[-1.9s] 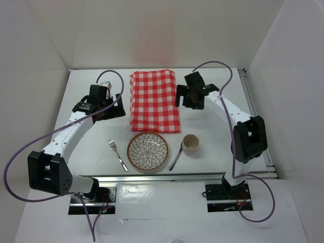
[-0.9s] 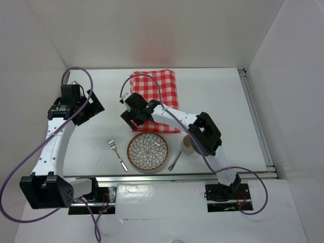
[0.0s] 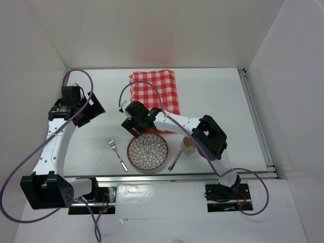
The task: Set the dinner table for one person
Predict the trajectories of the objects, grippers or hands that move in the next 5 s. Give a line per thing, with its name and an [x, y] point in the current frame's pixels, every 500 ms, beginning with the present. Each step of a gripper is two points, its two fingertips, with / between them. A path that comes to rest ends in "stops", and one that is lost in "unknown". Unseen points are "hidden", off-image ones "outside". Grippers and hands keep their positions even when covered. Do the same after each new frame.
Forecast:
robot's left gripper: [89, 120]/[103, 111] [90, 121]/[104, 112] [91, 122]/[105, 113] [91, 122]/[105, 113] [94, 122]/[108, 113] [96, 122]/[109, 114] [97, 124]/[111, 116] [100, 127]/[113, 118] [118, 134]/[130, 126] [126, 131]/[136, 123] [132, 124]/[132, 124]
robot's right gripper: [135, 133]/[144, 122] [132, 132]/[141, 120] [133, 132]/[141, 121] [135, 126]/[137, 124] [133, 123]/[135, 121] [132, 124]/[135, 120] [130, 125]/[138, 118] [134, 121]/[134, 121] [147, 98]/[147, 98] [155, 100]/[155, 100] [166, 93]/[166, 93]

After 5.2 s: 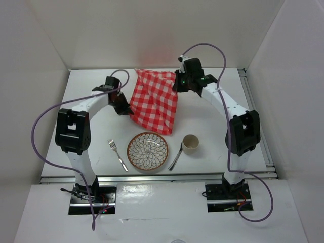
red checkered cloth: [154, 101] [159, 67] [158, 86] [155, 79] [152, 72] [153, 91] [153, 101] [152, 95] [151, 92] [153, 107] [153, 107]
robot's left gripper: [132, 114]/[132, 114] [103, 56]/[103, 56] [88, 56]/[88, 56] [98, 54]/[98, 54] [95, 45]/[95, 45] [105, 111]/[105, 111] [104, 122]/[104, 122] [102, 97]/[102, 97] [105, 108]/[105, 108] [96, 123]/[106, 112] [94, 106]/[105, 97]
robot's right gripper: [174, 88]/[174, 88] [218, 53]/[218, 54] [228, 51]/[229, 51] [213, 51]/[214, 51] [211, 40]/[211, 40] [203, 106]/[203, 106] [200, 118]/[200, 118] [197, 90]/[197, 90] [198, 104]/[198, 104] [195, 114]/[207, 121] [198, 107]/[212, 113]

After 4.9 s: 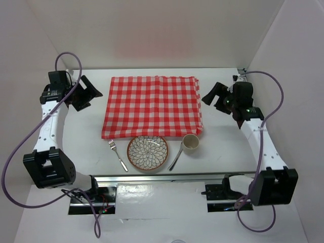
beige cup: [190, 144] [190, 144] [191, 141] [190, 96] [187, 82] [191, 82] stops
robot's left gripper: [90, 104]/[101, 95] [100, 110]/[110, 103] [103, 112]/[113, 106] [104, 112]/[114, 105] [106, 118]/[116, 111] [107, 119]/[117, 113] [108, 119]/[118, 114] [104, 115]/[116, 109] stops
robot's right gripper: [202, 99]/[215, 105] [191, 136]/[202, 141] [199, 145]/[199, 145] [199, 95]/[200, 95] [193, 83]/[193, 83] [198, 85]/[198, 85] [189, 77]/[203, 82] [185, 84]/[201, 87] [165, 153]/[177, 154] [161, 152]/[170, 153] [162, 151]/[162, 151]

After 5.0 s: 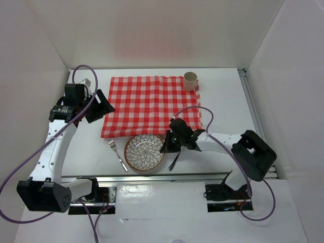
flower-patterned plate: [145, 151] [154, 158] [156, 118] [154, 103] [155, 105] stops
silver fork: [117, 155] [117, 155] [117, 155] [117, 155] [117, 155] [117, 155] [117, 155] [117, 155] [117, 155] [117, 130] [126, 113]
robot's left gripper: [102, 116]/[114, 109] [102, 116]/[114, 109] [102, 116]/[114, 110] [102, 122]/[114, 115] [103, 127]/[115, 120] [106, 142]/[117, 133] [114, 153]/[122, 146] [114, 156]/[120, 150] [114, 152]/[114, 152] [115, 123]/[115, 123] [129, 106]/[129, 106]
robot's right gripper: [162, 151]/[162, 151] [170, 153]/[171, 153] [171, 110]/[172, 110] [168, 105]/[169, 106] [168, 108]/[169, 108] [162, 104]/[174, 110] [179, 95]/[194, 100] [186, 115]/[201, 120] [186, 115]/[202, 120] [186, 116]/[202, 121] [189, 127]/[205, 132]

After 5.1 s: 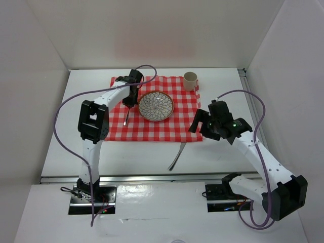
silver table knife: [179, 153] [179, 153] [179, 153] [179, 153] [177, 153] [175, 152] [175, 151] [186, 151] [206, 151] [204, 139] [193, 119]
robot's left gripper: [129, 107]/[129, 107] [127, 109]/[127, 109] [120, 108]/[130, 108] [110, 97]/[121, 96] [110, 102]/[121, 100] [110, 102]/[121, 101] [110, 102]/[121, 101] [111, 102]/[121, 101] [115, 103]/[125, 102] stops
robot's right gripper: [190, 130]/[205, 135] [190, 134]/[206, 140] [181, 146]/[195, 150] [175, 158]/[184, 161] [171, 155]/[178, 158] [168, 151]/[179, 155] [171, 151]/[176, 153] [183, 155]/[185, 156] [205, 151]/[207, 153] [204, 139]/[206, 140] [192, 120]/[194, 120]

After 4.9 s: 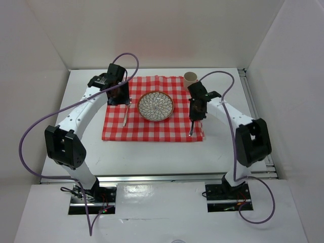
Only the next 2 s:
silver table knife: [193, 119] [190, 111] [188, 110] stops
robot's right gripper: [193, 119]/[195, 120] [190, 112]/[192, 111] [187, 112]/[189, 112] [185, 113]/[188, 113] [181, 111]/[192, 111]

